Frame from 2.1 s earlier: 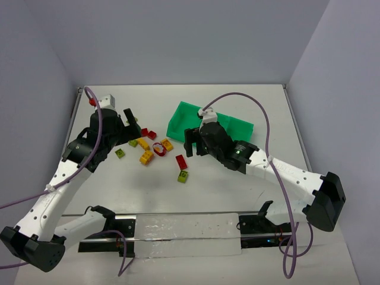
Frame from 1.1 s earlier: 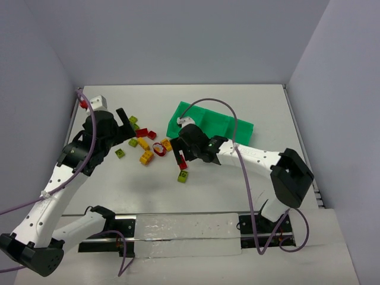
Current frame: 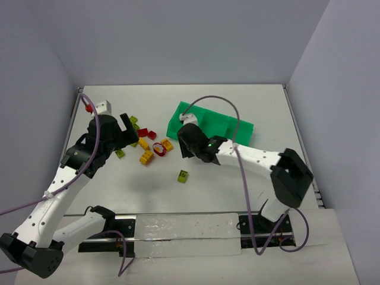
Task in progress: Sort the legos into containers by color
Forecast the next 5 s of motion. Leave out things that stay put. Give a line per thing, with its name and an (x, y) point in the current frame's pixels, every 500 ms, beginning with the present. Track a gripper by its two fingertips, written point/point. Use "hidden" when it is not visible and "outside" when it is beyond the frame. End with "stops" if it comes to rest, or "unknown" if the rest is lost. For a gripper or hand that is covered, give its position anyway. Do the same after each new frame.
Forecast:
lime green brick: (183, 176) (183, 176) (183, 176) (183, 176) hidden hidden hidden hidden (214, 126) stops
robot's left gripper: (116, 139)/(136, 132) (117, 141)/(138, 134) (117, 141)/(137, 135) (116, 141)/(137, 134) (116, 141)/(136, 135) (115, 141)/(136, 135) (114, 141)/(135, 135) (112, 142)/(133, 136) (118, 149)/(137, 144) (134, 158)/(152, 156) (140, 155)/(155, 154)
robot's right gripper: (183, 149)/(190, 147) (232, 137)/(239, 138) (219, 131)/(236, 133) (176, 173)/(193, 168) (172, 178)/(187, 176) (176, 174)/(183, 172) (207, 133)/(215, 133) (201, 125)/(217, 124) (168, 152)/(183, 146) (198, 134)/(215, 133) (218, 125)/(237, 126)

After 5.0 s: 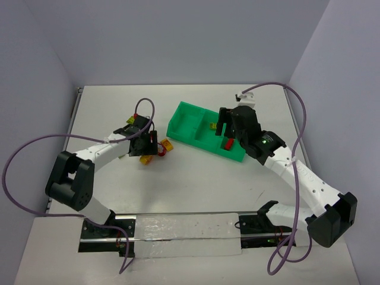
rounded yellow brick: (146, 157) (148, 158) (149, 158) (165, 114) (184, 114) (189, 122) stops
long yellow brick: hidden hidden hidden (143, 144) (143, 144) (143, 144) (143, 144) (143, 144) (143, 145) hidden (182, 121)
robot's left gripper: (140, 154)/(155, 153) (145, 156)/(156, 156) (147, 158)/(154, 158) (161, 114)/(168, 113) (180, 114)/(188, 114) (164, 123)/(180, 121) (138, 142)/(154, 132) (138, 146)/(148, 138) (142, 148)/(145, 146) (165, 116)/(169, 114) (172, 116)/(188, 113)
robot's right gripper: (218, 124)/(237, 125) (219, 126)/(237, 127) (218, 126)/(236, 127) (222, 126)/(241, 127) (234, 129)/(253, 131) (232, 131)/(251, 133) (229, 133)/(248, 135) (230, 134)/(249, 136) (230, 134)/(249, 136) (229, 134)/(248, 136) (234, 135)/(253, 136)

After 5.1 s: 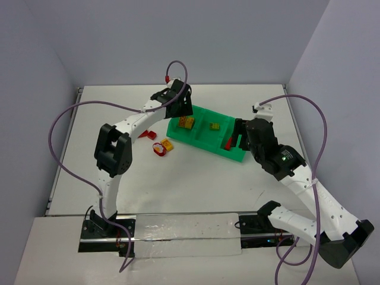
red oval flower brick: (159, 149) (159, 149) (159, 149) (157, 150) (160, 147) (195, 134) (228, 131) (237, 135) (232, 137) stops
robot's left gripper: (172, 116)/(188, 113) (156, 134)/(170, 131) (153, 148)/(169, 141) (151, 153)/(162, 147) (150, 150)/(158, 146) (196, 129)/(206, 128) (226, 128)/(235, 128) (226, 126)/(243, 126) (162, 127)/(181, 124) (153, 149)/(168, 144) (159, 148)/(172, 142)
robot's right gripper: (234, 135)/(253, 136) (232, 134)/(251, 136) (230, 135)/(249, 136) (231, 134)/(250, 136) (231, 134)/(250, 136) (243, 132)/(262, 135) (248, 131)/(267, 136) (251, 134)/(270, 139) (246, 132)/(265, 137) (241, 131)/(259, 135) (242, 131)/(261, 135)

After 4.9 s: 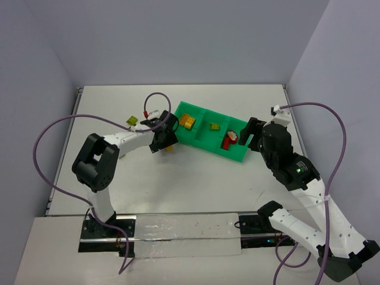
curved yellow brick: (167, 144) (165, 145) hidden (185, 123) (185, 131) (185, 131) (185, 131) (185, 131) (185, 131) (185, 131) hidden
small red square brick: hidden hidden hidden (152, 135) (152, 135) (152, 135) (152, 135) hidden hidden (229, 128) (233, 142)
robot's left gripper: (158, 149)/(172, 143) (163, 146)/(167, 144) (161, 127)/(167, 124) (173, 120)/(189, 115) (151, 126)/(168, 120) (145, 136)/(159, 127) (147, 137)/(157, 130) (147, 130)/(152, 126) (181, 121)/(187, 120) (225, 125)/(230, 125) (226, 132)/(241, 132)
robot's right gripper: (242, 131)/(261, 135) (242, 131)/(261, 135) (241, 131)/(260, 135) (243, 132)/(262, 136) (242, 132)/(260, 136) (241, 132)/(259, 136) (241, 132)/(260, 136) (241, 132)/(260, 136) (243, 132)/(261, 136) (249, 130)/(268, 135) (250, 130)/(269, 136)

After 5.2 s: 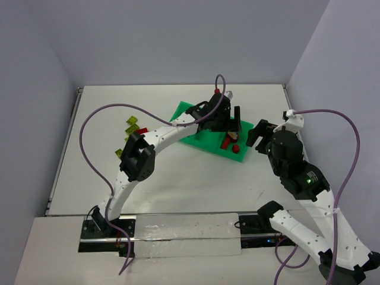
red rectangular brick: (141, 132) (141, 132) (141, 132) (140, 133) (139, 134) (139, 133) (143, 131) (146, 129) (146, 127) (147, 126) hidden
robot's left gripper: (224, 130)/(241, 130) (167, 112)/(186, 107) (135, 139)/(148, 129) (137, 142)/(147, 129) (133, 140)/(143, 127) (135, 137)/(147, 125) (146, 136)/(161, 126) (143, 133)/(160, 127) (140, 131)/(157, 128) (144, 129)/(154, 129) (149, 119)/(156, 118)
robot's right gripper: (250, 130)/(269, 136) (249, 131)/(268, 136) (248, 131)/(266, 136) (247, 131)/(266, 136) (245, 131)/(264, 136) (244, 132)/(263, 136) stops

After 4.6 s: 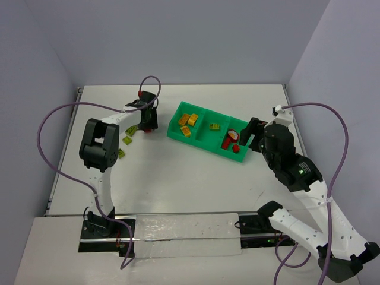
red rectangular brick: (148, 126) hidden (227, 113) (234, 136) (236, 148) stops
lime green brick: hidden hidden (132, 121) (132, 121) (132, 121) hidden hidden hidden hidden hidden (120, 113)
robot's left gripper: (144, 129)/(154, 129) (152, 117)/(158, 116) (218, 116)/(224, 117) (230, 130)/(242, 131) (216, 121)/(234, 123) (125, 116)/(142, 108) (121, 133)/(140, 129) (122, 133)/(138, 130) (131, 132)/(136, 131) (151, 120)/(157, 120) (201, 111)/(207, 112)
robot's right gripper: (242, 131)/(261, 135) (242, 131)/(260, 135) (251, 129)/(270, 134) (254, 128)/(273, 134) (253, 128)/(272, 134) (248, 127)/(267, 133) stops

